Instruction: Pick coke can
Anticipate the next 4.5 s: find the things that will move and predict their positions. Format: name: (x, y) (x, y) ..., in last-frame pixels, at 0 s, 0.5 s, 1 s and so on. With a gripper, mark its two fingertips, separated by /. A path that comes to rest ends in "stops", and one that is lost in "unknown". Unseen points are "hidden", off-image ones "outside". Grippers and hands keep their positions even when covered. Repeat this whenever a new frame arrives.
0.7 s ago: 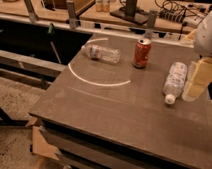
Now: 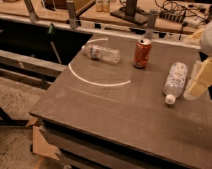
red coke can: (142, 53) (142, 53) (142, 53) (142, 53) (142, 53) (142, 53) (142, 53) (141, 53) (139, 54) (137, 53)
robot gripper: (187, 97)/(185, 41) (182, 88)/(187, 43) (177, 79)/(190, 45) (171, 72)/(190, 47) (163, 70)/(184, 46) (156, 68)/(177, 45) (147, 66)/(167, 43) (138, 63)/(154, 43) (132, 58)/(142, 47) (131, 55)/(137, 46)

